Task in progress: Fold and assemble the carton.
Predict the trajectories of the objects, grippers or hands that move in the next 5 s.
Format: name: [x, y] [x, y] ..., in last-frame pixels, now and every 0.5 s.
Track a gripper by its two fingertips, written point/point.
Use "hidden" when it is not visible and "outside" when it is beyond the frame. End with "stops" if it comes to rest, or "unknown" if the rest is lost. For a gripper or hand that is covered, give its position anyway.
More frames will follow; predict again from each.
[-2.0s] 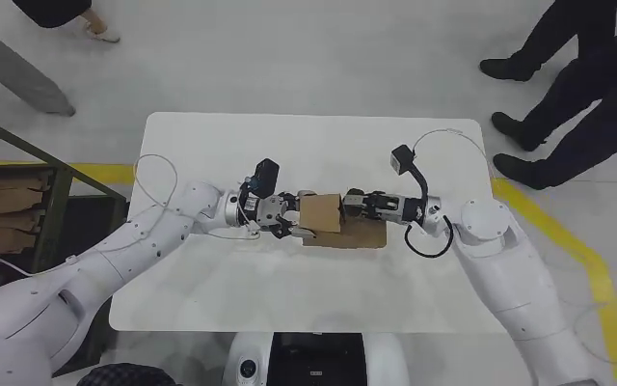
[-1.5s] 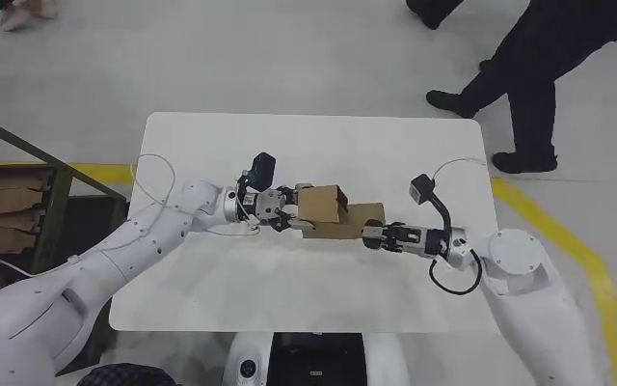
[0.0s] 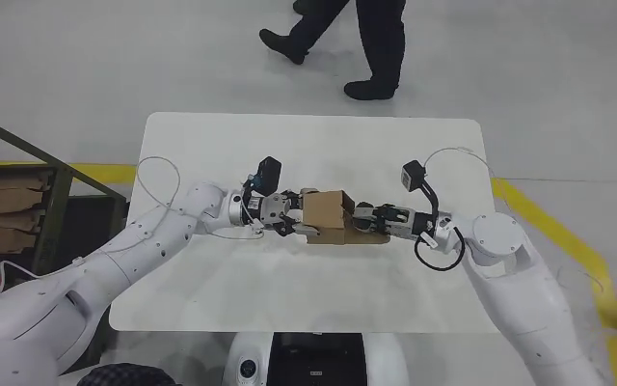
robot's right gripper: [352, 212]/[352, 212] [343, 213]/[344, 213] [366, 201]/[366, 201] [395, 214]/[395, 214] [370, 219]/[370, 219] [359, 218]/[359, 218] [360, 215]/[360, 216] [359, 213]/[360, 217] [356, 214]/[357, 218] [352, 213]/[353, 216] [348, 213]/[348, 215]

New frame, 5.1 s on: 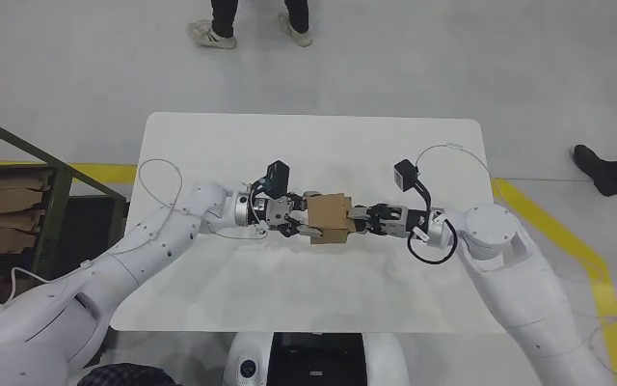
robot's left gripper: [323, 200]/[322, 235] [323, 200]/[322, 235] [322, 199]/[321, 233] [321, 198]/[321, 232] [322, 199]/[322, 234] [323, 199]/[322, 233] [323, 198]/[322, 233] [323, 198]/[322, 233] [324, 200]/[324, 234] [324, 201]/[324, 234] [311, 189]/[315, 220]
robot's right gripper: [346, 213]/[347, 215] [345, 210]/[346, 213] [348, 210]/[349, 215] [350, 217]/[351, 219] [347, 217]/[347, 217] [347, 213]/[348, 218] [351, 215]/[351, 215] [346, 217]/[346, 217] [355, 205]/[355, 205] [346, 207]/[346, 207] [374, 196]/[374, 197]

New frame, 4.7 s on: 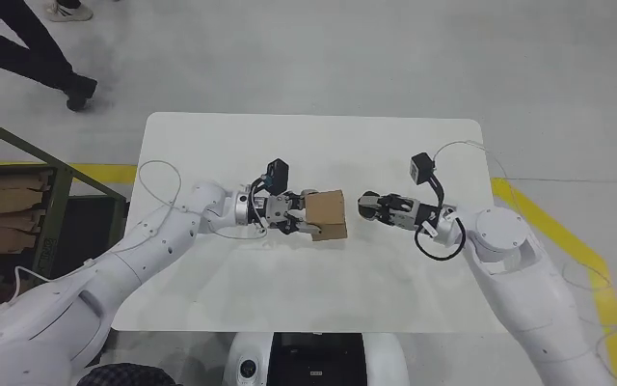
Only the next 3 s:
brown cardboard carton: [326, 215] [320, 208] stops
robot's left gripper: [320, 198]/[320, 232] [309, 189]/[315, 221] [305, 183]/[313, 230] [293, 162]/[302, 211] [249, 127]/[272, 170] [207, 110]/[236, 144] [187, 110]/[218, 141]
robot's right gripper: [357, 200]/[358, 200] [376, 200]/[376, 200] [378, 201]/[378, 201] [403, 166]/[403, 166] [454, 132]/[454, 133] [490, 128]/[490, 129] [517, 118]/[499, 136]

